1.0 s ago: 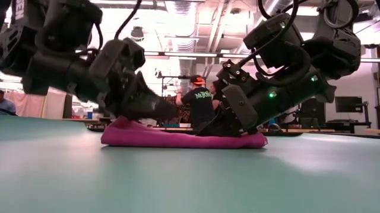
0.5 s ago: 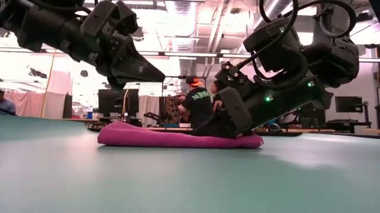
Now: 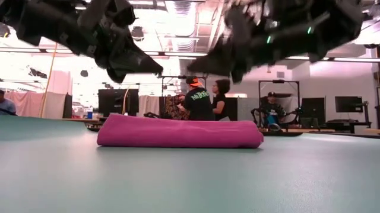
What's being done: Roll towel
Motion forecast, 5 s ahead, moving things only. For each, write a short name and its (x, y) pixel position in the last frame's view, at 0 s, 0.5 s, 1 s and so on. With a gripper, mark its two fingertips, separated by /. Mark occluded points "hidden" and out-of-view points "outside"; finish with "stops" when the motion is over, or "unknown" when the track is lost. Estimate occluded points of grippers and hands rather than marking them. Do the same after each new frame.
robot's left gripper: (161, 71)/(161, 71) (137, 4)/(137, 4) (108, 11)/(108, 11) (94, 40)/(94, 40) (94, 58)/(94, 58) stops
robot's right gripper: (185, 81)/(186, 82) (239, 2)/(239, 5) (290, 7)/(289, 9) (307, 29)/(306, 31) (305, 50)/(304, 52) (302, 70)/(301, 71) (298, 77)/(297, 77) stops

